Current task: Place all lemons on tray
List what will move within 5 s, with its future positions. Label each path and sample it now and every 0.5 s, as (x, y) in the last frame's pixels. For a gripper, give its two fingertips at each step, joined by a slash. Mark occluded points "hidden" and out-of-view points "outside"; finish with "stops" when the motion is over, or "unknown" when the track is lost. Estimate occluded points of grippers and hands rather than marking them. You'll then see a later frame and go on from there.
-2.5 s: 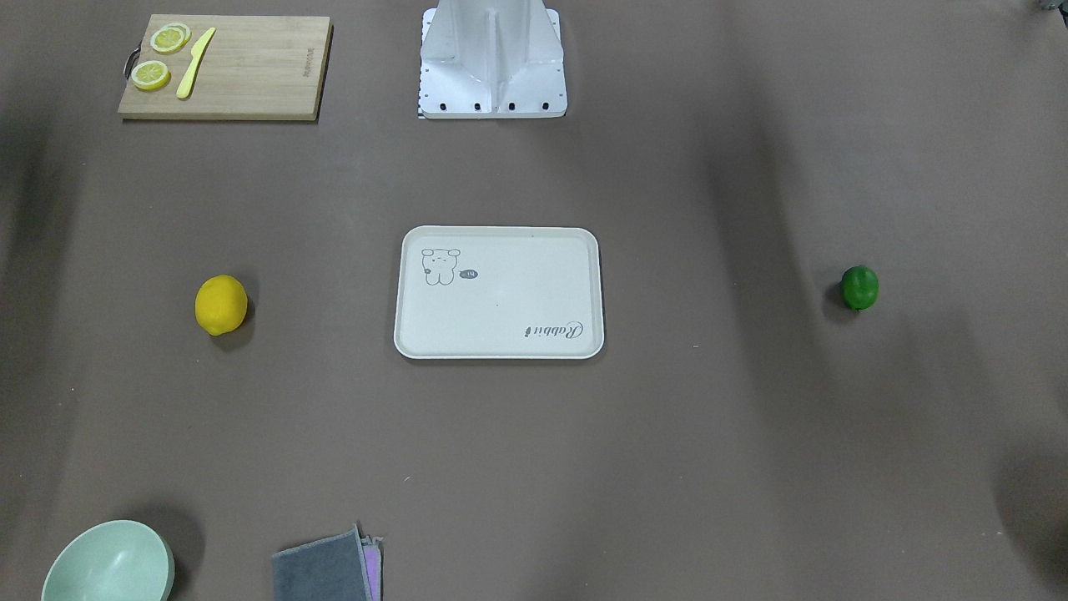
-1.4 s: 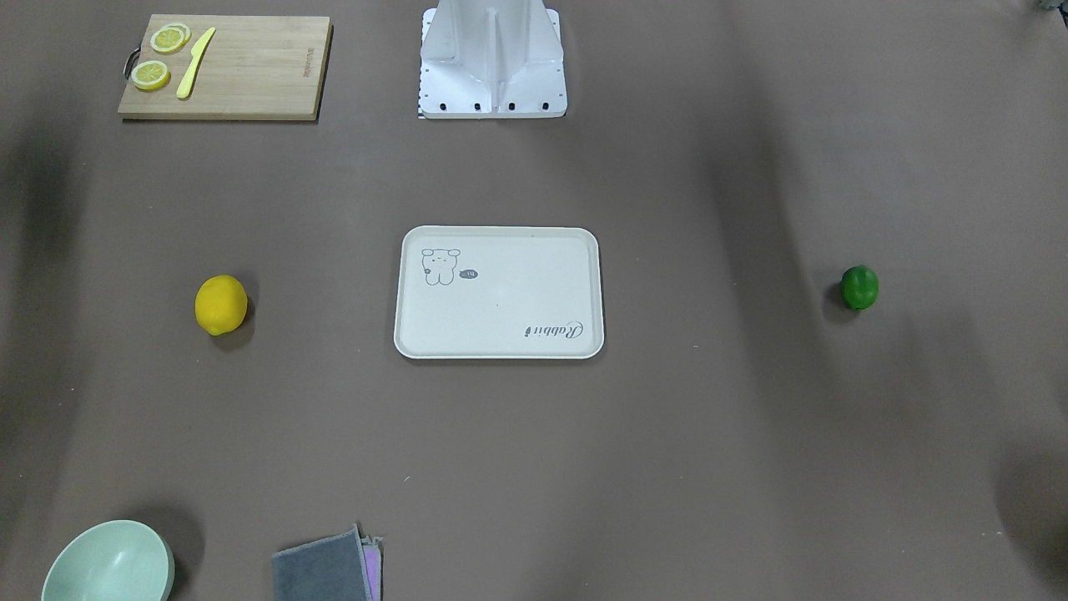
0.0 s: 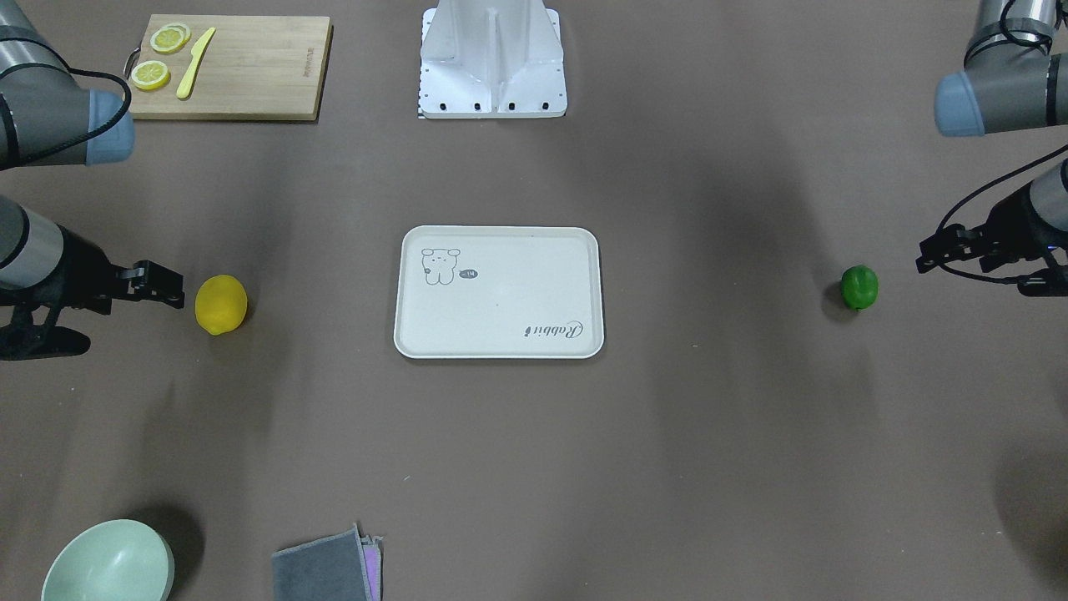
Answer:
yellow lemon: (220, 305) (220, 305) (220, 305) (219, 305) (220, 306) (240, 310) (295, 303) (360, 294) (410, 287) (420, 284) (429, 282)
green lime: (859, 287) (859, 287) (859, 287) (859, 287) (859, 287) (859, 287) (857, 287) (855, 286) (845, 282) (819, 269) (787, 257)
robot's left gripper: (982, 268)/(922, 268) (962, 269)/(903, 267) (944, 285)/(886, 282) (928, 293)/(870, 290) (917, 303)/(861, 301) (892, 300)/(839, 297) (866, 291)/(814, 286) (865, 286)/(814, 282) (855, 278)/(823, 276) (856, 257)/(826, 257) (792, 252)/(760, 247)
robot's right gripper: (178, 302)/(109, 309) (220, 304)/(155, 314) (237, 302)/(175, 314) (245, 300)/(185, 314) (241, 300)/(196, 311) (256, 302)/(215, 314) (332, 298)/(290, 305) (396, 279)/(355, 285) (435, 278)/(395, 287) (445, 272)/(407, 281) (445, 280)/(388, 293)

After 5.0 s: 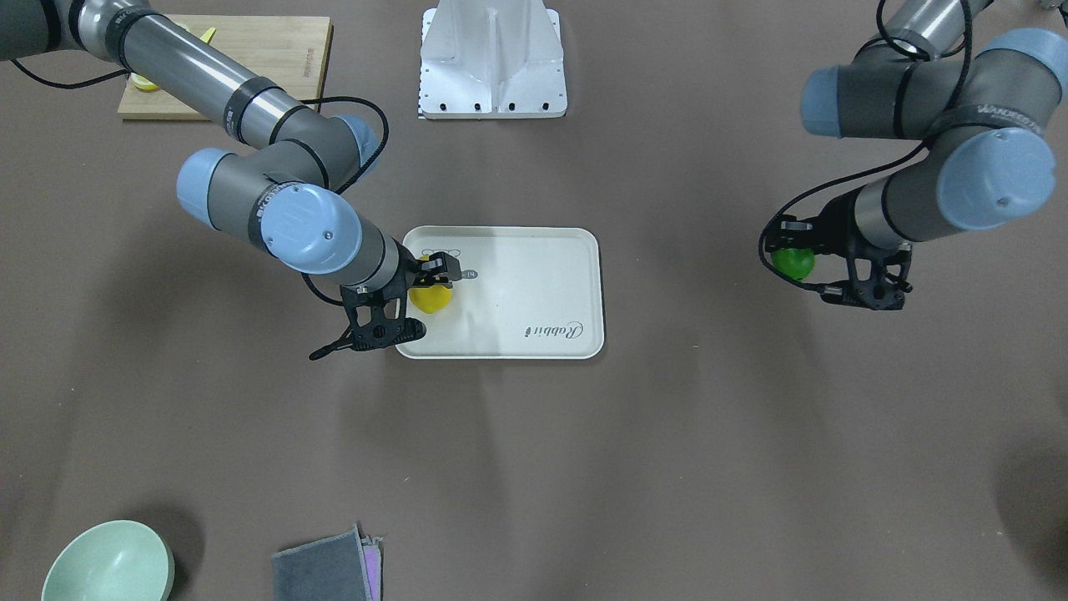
green lime: (794, 257) (687, 260) (579, 264) (533, 268) (545, 274) (556, 279) stops
robot's left gripper: (799, 251)/(767, 246) (682, 264)/(653, 253) (558, 264)/(529, 254) (543, 267)/(513, 259) (591, 275)/(547, 265) (666, 258)/(604, 253) (864, 255)/(786, 257) outside/(1007, 247) outside outside/(1066, 214) outside
robot's right gripper: (446, 278)/(390, 292) (397, 304)/(338, 318) (290, 300)/(232, 315) (181, 292)/(122, 306) (78, 301)/(12, 317) outside outside outside outside outside outside

